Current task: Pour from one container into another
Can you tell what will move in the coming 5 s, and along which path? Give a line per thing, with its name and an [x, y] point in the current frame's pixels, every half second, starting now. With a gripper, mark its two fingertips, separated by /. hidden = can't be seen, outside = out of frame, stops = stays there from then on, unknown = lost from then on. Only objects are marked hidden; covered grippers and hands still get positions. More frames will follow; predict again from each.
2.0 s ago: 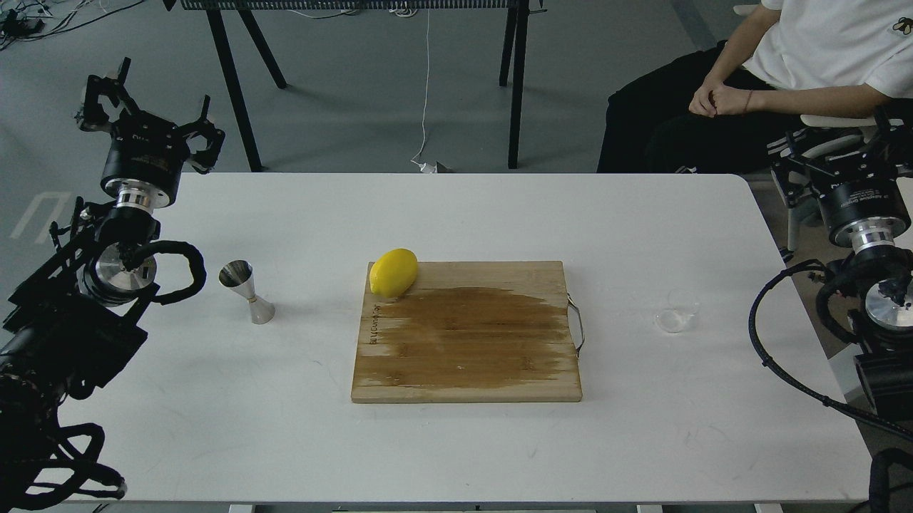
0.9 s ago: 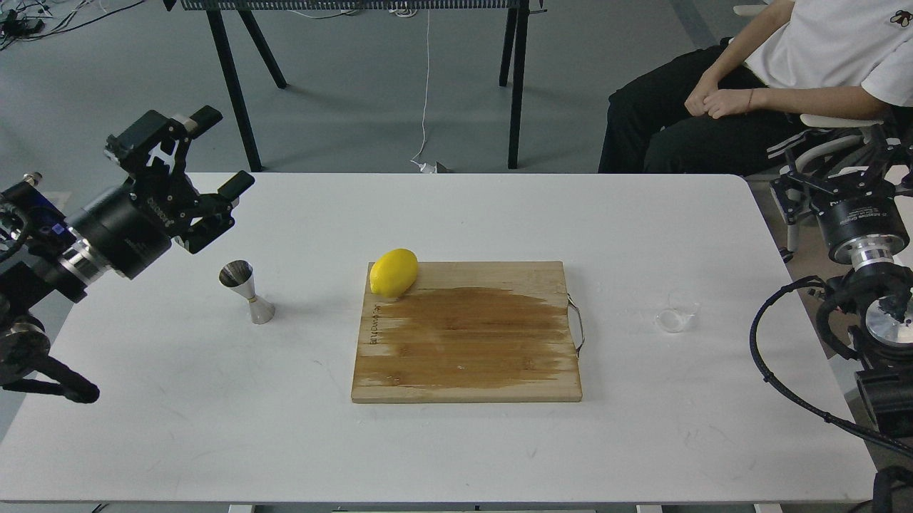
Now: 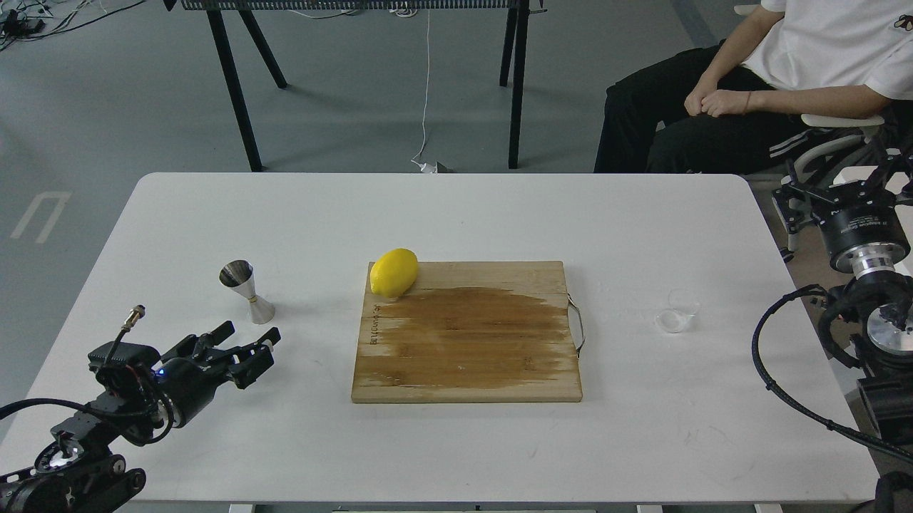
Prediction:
steel double-cone jigger: [247, 292] [247, 292] [244, 281] [272, 253] [361, 263] [450, 273] [474, 285] [468, 293] stops
robot's left gripper: [278, 333]/[237, 325] [266, 297]/[238, 292] [253, 288]/[248, 287] [296, 224]/[290, 222] [440, 205]/[436, 201] [492, 281]/[488, 276] [493, 303]/[477, 286] [500, 303]/[472, 274] [472, 314]/[443, 284] [392, 292]/[361, 260] [302, 116]/[297, 155]
robot's right gripper: [875, 139]/[795, 161] [874, 140]/[795, 161] [874, 141]/[795, 162] [879, 152]/[801, 172] [897, 160]/[816, 180] [907, 162]/[825, 181] [912, 163]/[830, 183] [912, 165]/[831, 185] [912, 166]/[831, 186] outside/[861, 179] outside/[876, 185]

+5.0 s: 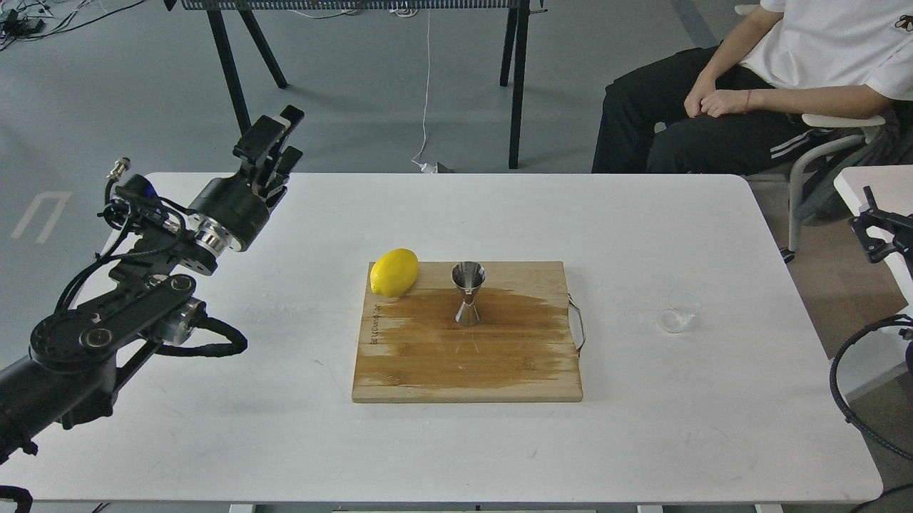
small clear glass cup: [679, 311] [679, 311] [679, 311] [679, 311] [679, 311] [679, 310] [667, 296] [586, 221] [516, 217] [480, 236] [468, 247]
robot's left gripper: [297, 113]/[295, 153] [195, 67]/[253, 115] [191, 77]/[251, 122] [188, 73]/[249, 118] [187, 76]/[248, 120] [182, 74]/[244, 120] [175, 73]/[236, 119] [164, 71]/[227, 117] [150, 68]/[215, 113] [146, 71]/[211, 116] [141, 71]/[206, 116]
robot's right gripper: outside/[875, 187] [912, 216]/[826, 233] [790, 324]/[725, 331] [717, 322]/[661, 330] [703, 312]/[653, 319] [689, 306]/[658, 309] [670, 292]/[653, 294] [593, 206]/[576, 216] [508, 193]/[497, 209] [482, 213]/[477, 230] [469, 222]/[467, 239]

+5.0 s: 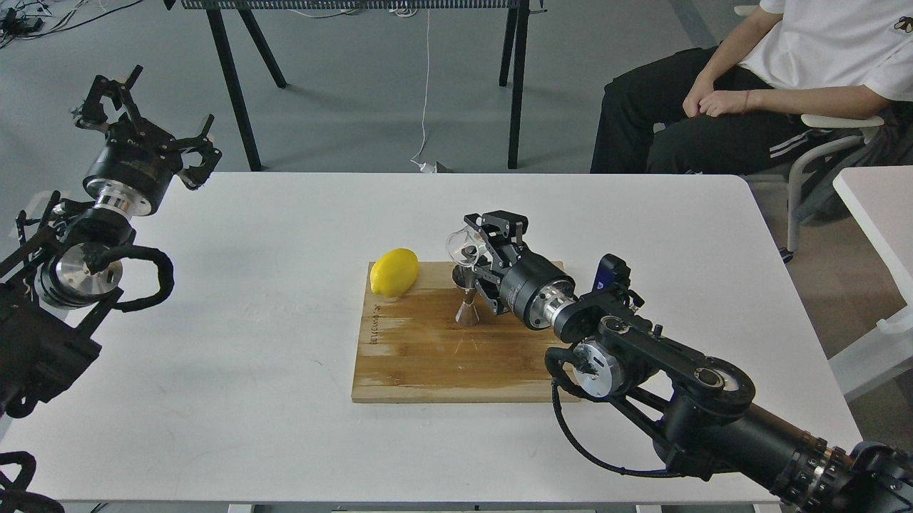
small clear glass cup: [468, 247] [466, 247] [469, 246] [475, 241] [475, 235] [477, 230] [475, 226] [482, 227] [531, 213] [654, 232] [675, 287]
robot's right gripper: [469, 222]/[467, 240] [467, 220]/[467, 236] [464, 221]/[467, 236] [476, 209]/[479, 224] [473, 208]/[478, 222] [470, 213]/[477, 225] [467, 207]/[474, 218] [465, 216]/[475, 225] [529, 171]/[530, 188] [654, 212]/[637, 225] [676, 281]/[656, 286]

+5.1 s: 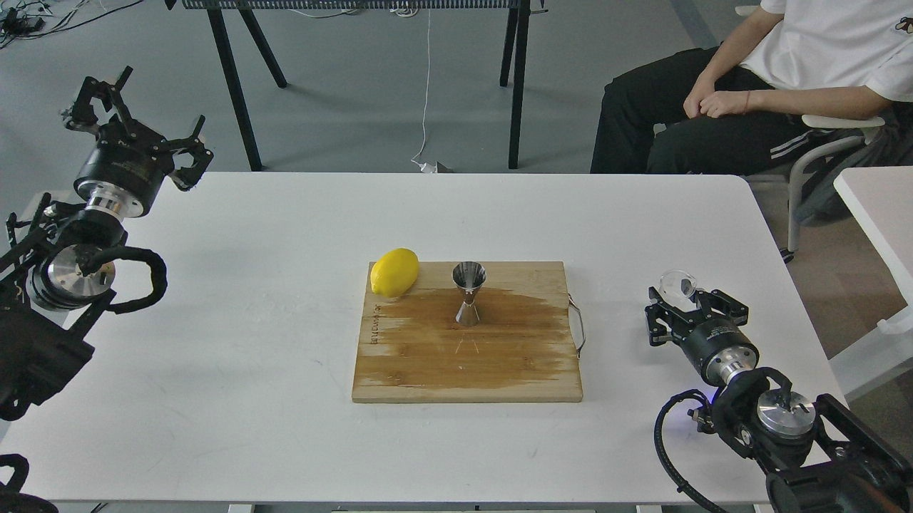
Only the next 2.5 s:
small clear glass cup: [676, 294] [683, 301] [689, 308] stops
robot's right gripper: [679, 284]/[659, 289] [690, 292]/[662, 298] [694, 300]/[672, 305] [707, 304]/[670, 311] [724, 284]/[667, 294] [746, 136]/[682, 166]

